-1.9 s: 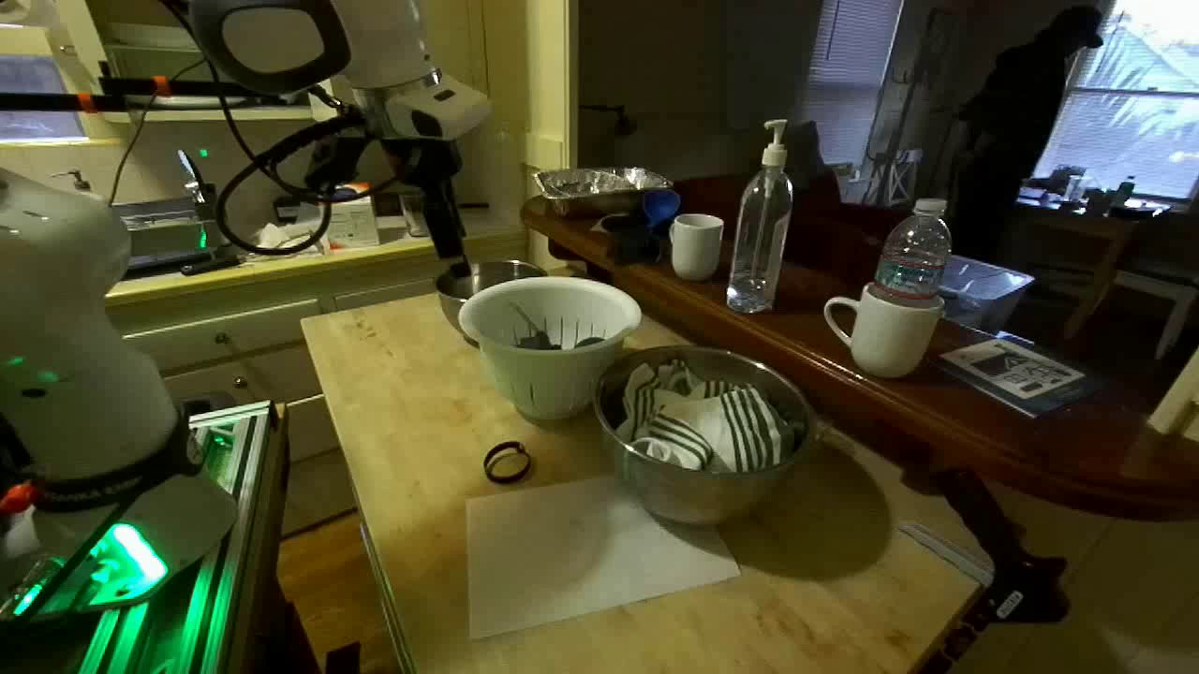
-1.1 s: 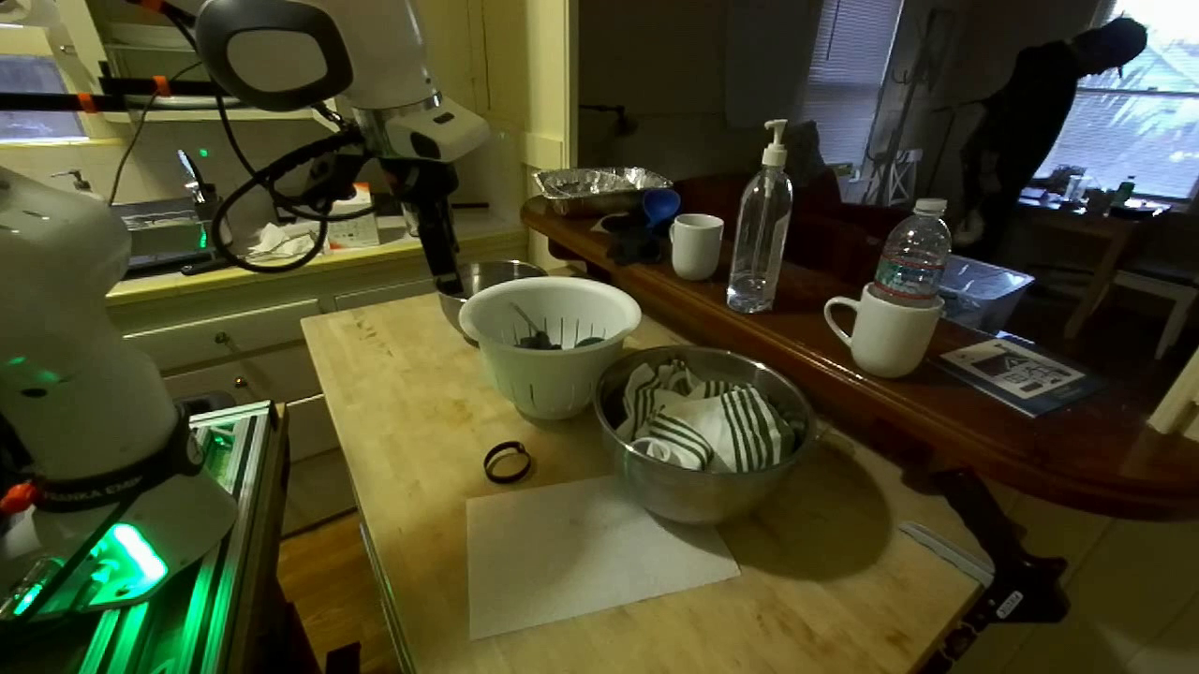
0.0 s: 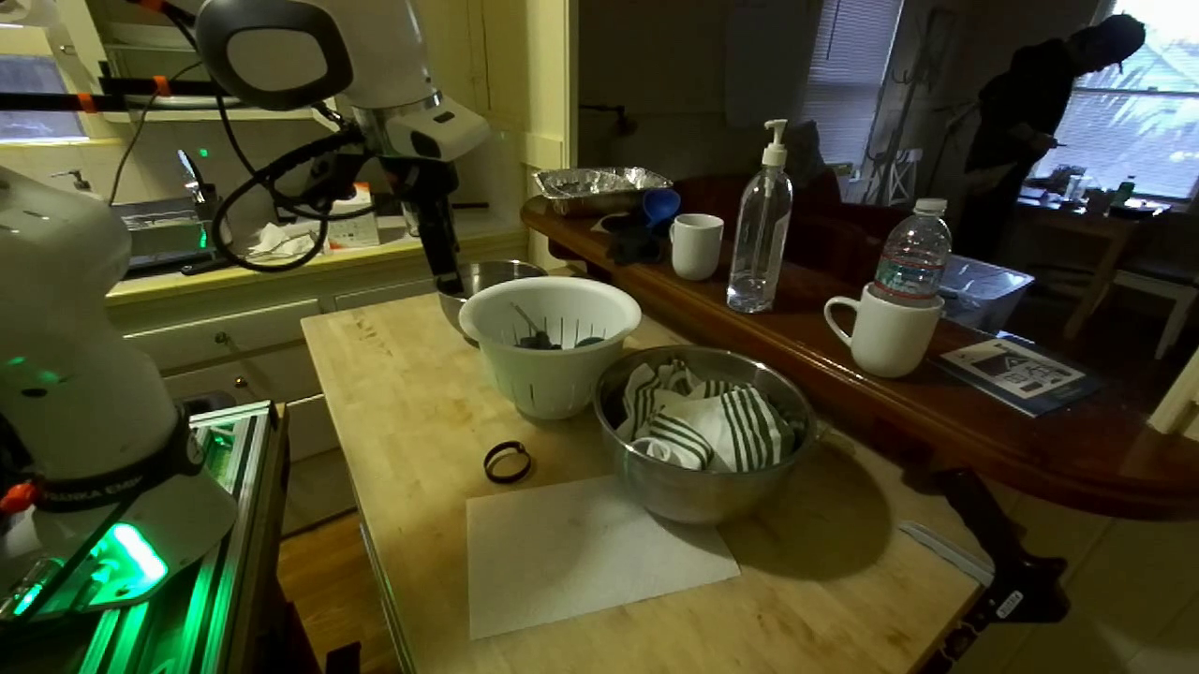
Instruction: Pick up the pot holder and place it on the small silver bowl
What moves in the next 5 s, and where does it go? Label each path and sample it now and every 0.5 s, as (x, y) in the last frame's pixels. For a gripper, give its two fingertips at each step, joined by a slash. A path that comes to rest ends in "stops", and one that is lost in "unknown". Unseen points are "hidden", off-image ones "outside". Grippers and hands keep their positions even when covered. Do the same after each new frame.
gripper: (456, 292)/(453, 256) (521, 221)/(509, 198) (606, 101)/(573, 108) (612, 79)/(573, 93) (634, 65)/(589, 83) (641, 84)/(595, 100) (643, 84)/(598, 100) (621, 141)/(579, 150) (612, 187)/(574, 190) (618, 192)/(580, 195) (629, 203)/(593, 208)

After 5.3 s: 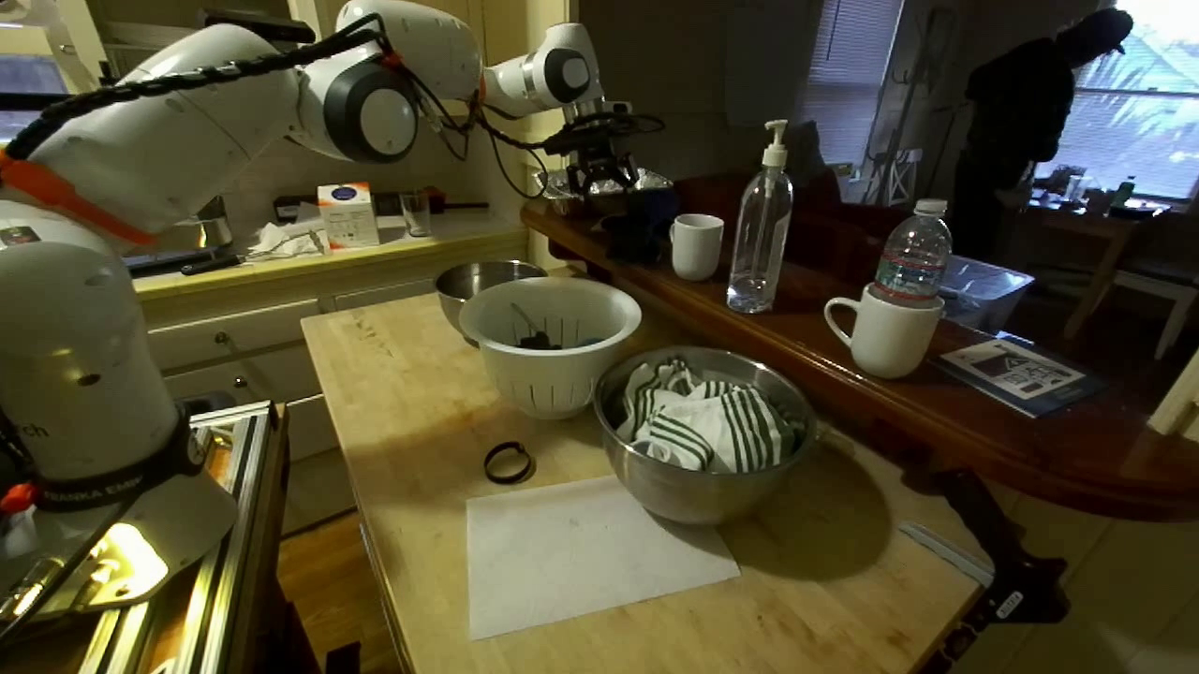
gripper: (629, 204)/(594, 210) (625, 208)/(594, 214) (627, 214)/(596, 221) (623, 221)/(606, 225) (614, 225)/(614, 225) (615, 181)/(615, 181) (615, 147)/(615, 147) (595, 175)/(594, 175) (591, 218)/(572, 219) (606, 212)/(571, 218) (614, 213)/(577, 222)

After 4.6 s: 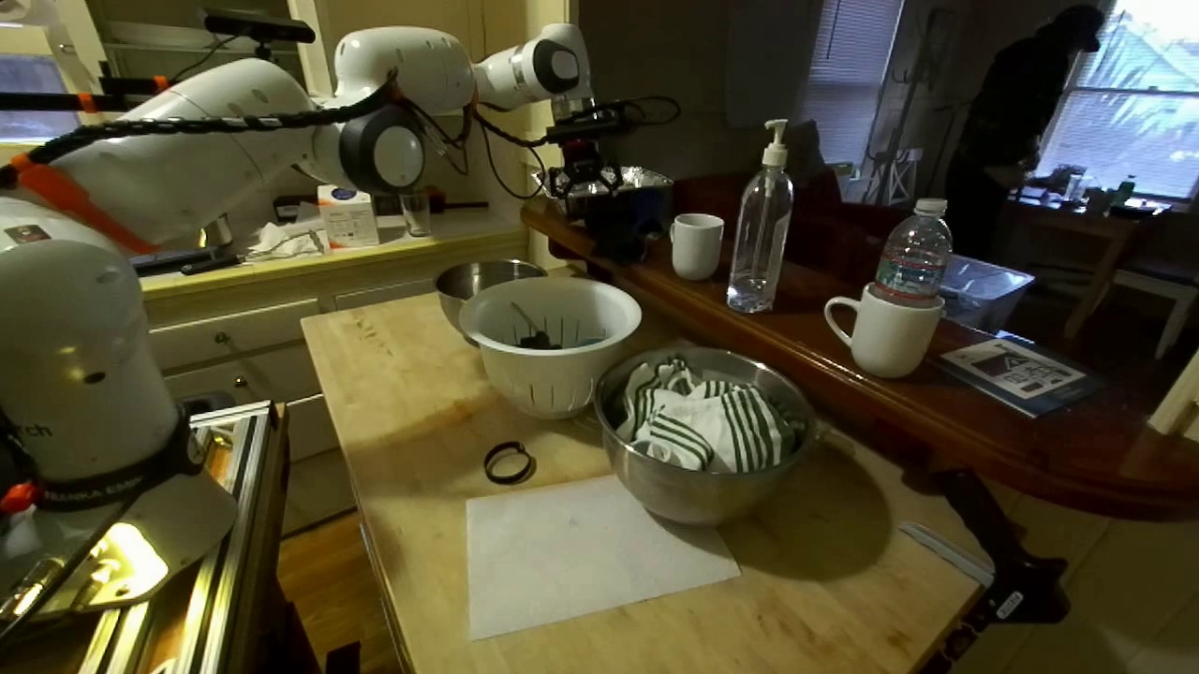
black pot holder: (622, 217) (622, 217) (622, 217) (622, 217) (623, 211) (627, 205) (632, 197) (637, 189) (639, 178) (627, 165) (590, 167)
gripper: (611, 209)/(573, 216) (614, 215)/(577, 224) (608, 226)/(591, 230) (600, 229)/(595, 230) (600, 216)/(595, 217) (605, 200)/(601, 201) (617, 186)/(612, 187) (622, 170)/(617, 171) (622, 151)/(617, 152) (607, 135)/(602, 136) (569, 145)/(565, 146)

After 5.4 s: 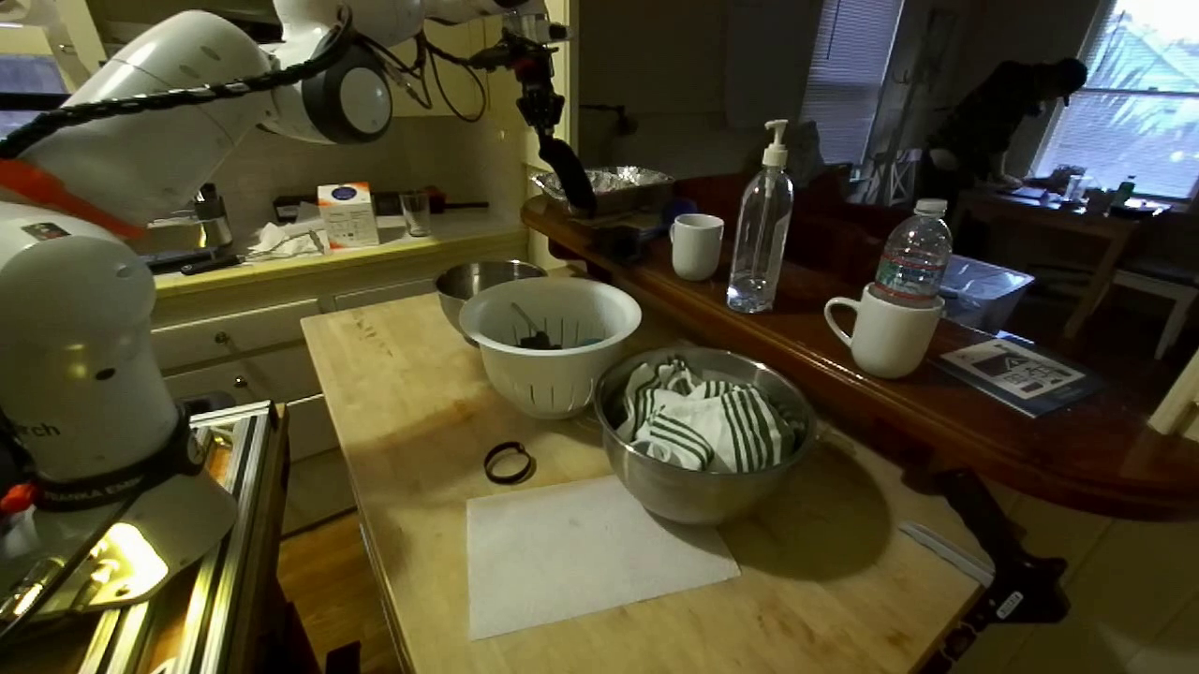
black pot holder: (566, 176) (533, 177) (505, 182) (484, 192) (463, 202) (450, 209) (441, 204) (408, 187) (396, 180) (412, 185) (412, 189)
gripper: (551, 146)/(548, 146) (513, 146)/(512, 146) (500, 145)/(499, 144) (489, 153)/(489, 152) (464, 169)/(465, 168) (448, 173)/(451, 173) (449, 171)/(453, 171) (419, 146)/(424, 147) (396, 135)/(401, 137) (433, 147)/(438, 149) (434, 152)/(439, 154)

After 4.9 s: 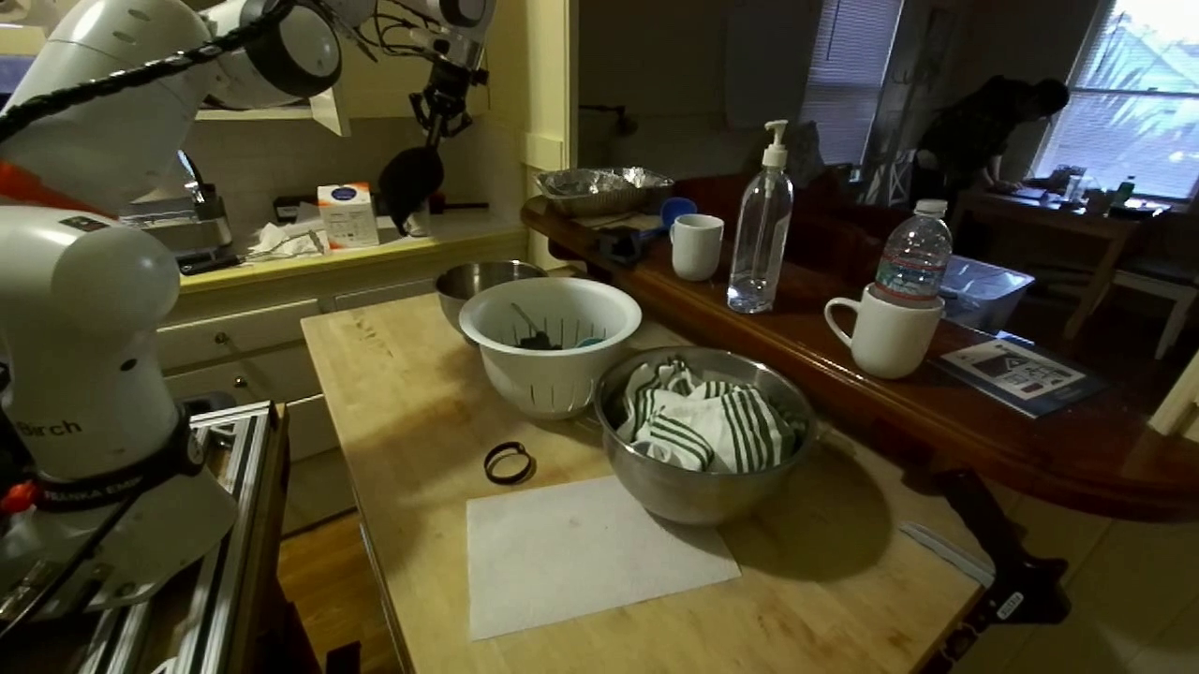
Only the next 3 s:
black pot holder: (410, 185) (423, 212) (422, 239) (432, 243) (478, 243) (527, 243) (500, 275)
gripper: (431, 149)/(436, 151) (449, 178)/(453, 180) (452, 206)/(456, 208) (454, 209)/(458, 211) (514, 206)/(519, 206) (540, 207)/(545, 206) (514, 215)/(529, 214)

